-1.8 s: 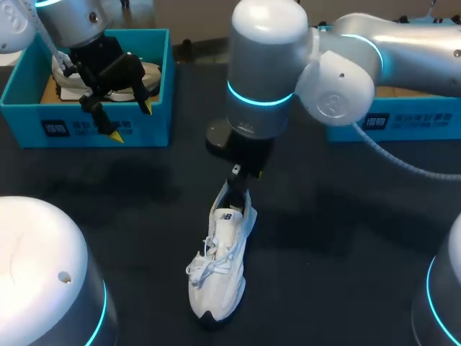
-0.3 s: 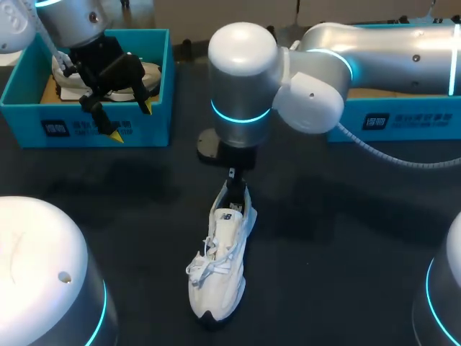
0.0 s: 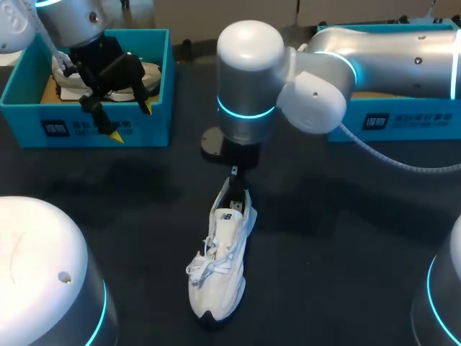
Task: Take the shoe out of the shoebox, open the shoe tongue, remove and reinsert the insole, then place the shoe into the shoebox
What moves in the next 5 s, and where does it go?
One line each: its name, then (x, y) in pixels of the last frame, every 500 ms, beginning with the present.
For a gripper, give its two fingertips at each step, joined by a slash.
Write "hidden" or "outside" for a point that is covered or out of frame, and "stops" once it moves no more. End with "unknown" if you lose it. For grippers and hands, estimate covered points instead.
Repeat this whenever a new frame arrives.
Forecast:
white sneaker: (222, 256) (224, 255) (223, 250) (241, 236) (260, 226) (300, 209) (354, 165) (352, 169) (420, 118) (447, 61) (449, 43)
robot's right gripper: (239, 201)/(244, 172) (238, 201)/(244, 180) (239, 195)/(241, 189) (251, 181)/(253, 175) (263, 169)/(264, 163) (296, 146)/(297, 139) (339, 104)/(338, 98) (349, 106)/(348, 99) (394, 56)/(392, 50) (425, 14)/(422, 8) (439, 2)/outside

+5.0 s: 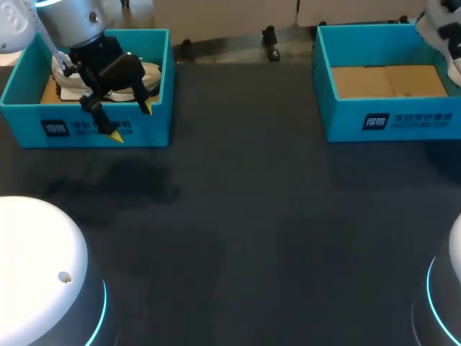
white sneaker: (449, 43) (447, 51) (433, 51) (413, 45) (401, 40) (393, 39) (393, 40) (397, 45) (401, 49) (400, 56) (399, 62)
robot's right gripper: (439, 2)/outside (445, 8)/(444, 3) (458, 10)/(460, 5) (457, 9)/outside outside (456, 21)/outside (455, 30)/outside outside outside outside (459, 49)/outside

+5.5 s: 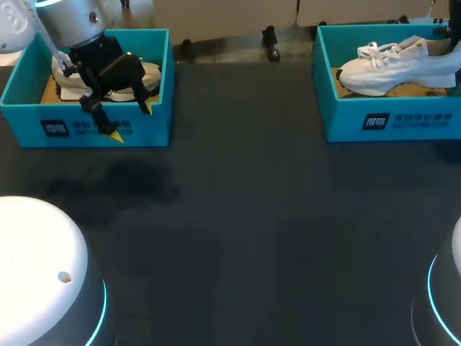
white sneaker: (398, 69) (400, 78) (400, 86) (401, 88) (400, 91) (399, 97) (395, 100) (398, 98) (397, 100) stops
robot's right gripper: (460, 61)/outside outside (459, 84)/outside (458, 85)/outside (457, 91)/outside (452, 98)/(459, 97) (446, 104)/(453, 104) (447, 106)/(453, 106) (447, 104)/(453, 103) (447, 104)/(453, 103) (440, 104)/(459, 102)

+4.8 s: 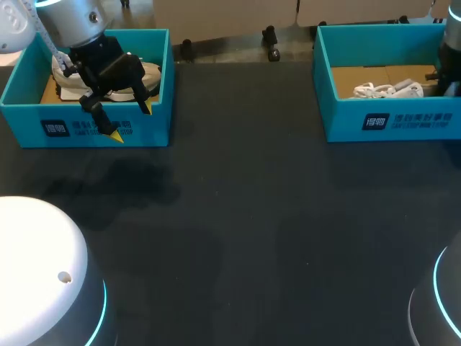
robot's left gripper: (146, 115)/(121, 141) (146, 115)/(121, 141) (146, 115)/(121, 141) (146, 115)/(121, 141) (146, 115)/(121, 141) (146, 115)/(121, 141) (134, 88)/(108, 113) (112, 53)/(79, 72) (100, 40)/(64, 50) (99, 37)/(62, 41) (90, 29)/(55, 32)
robot's right gripper: (442, 105)/(454, 104) (433, 93)/outside (423, 77)/(460, 75) (417, 73)/(457, 73) (412, 94)/(453, 98) (409, 103)/(450, 107) stops

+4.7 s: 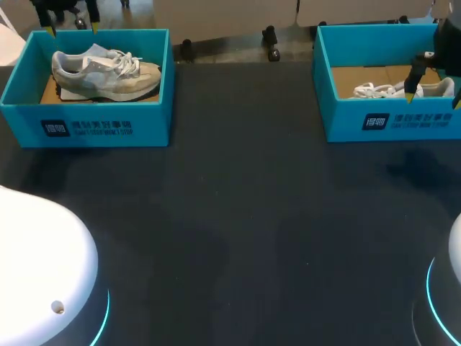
robot's left gripper: (92, 31)/(56, 34) (84, 29)/(50, 32) (77, 26)/(44, 29) (69, 33)/(37, 32) (68, 42)/(36, 40) (68, 47)/(36, 44) (71, 60)/(39, 56) (75, 66)/(44, 65) (76, 72)/(49, 71) (77, 75)/(52, 75) (76, 77)/(54, 78)

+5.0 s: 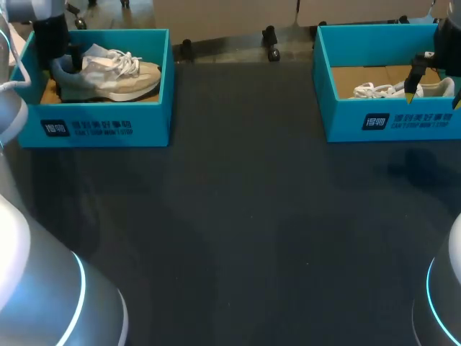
white and beige sneaker: (105, 76) (105, 76) (105, 76) (105, 75) (105, 75) (104, 75) (103, 70) (102, 64) (94, 43) (85, 21) (77, 15)
robot's left gripper: (76, 77)/(54, 77) (75, 77)/(49, 77) (76, 79)/(52, 79) (70, 80)/(55, 80) (74, 79)/(54, 79) (68, 80)/(53, 80) (63, 79)/(55, 79) (59, 68)/(51, 68) (46, 45)/(38, 45) (33, 19)/(24, 19) (28, 21)/(20, 21)

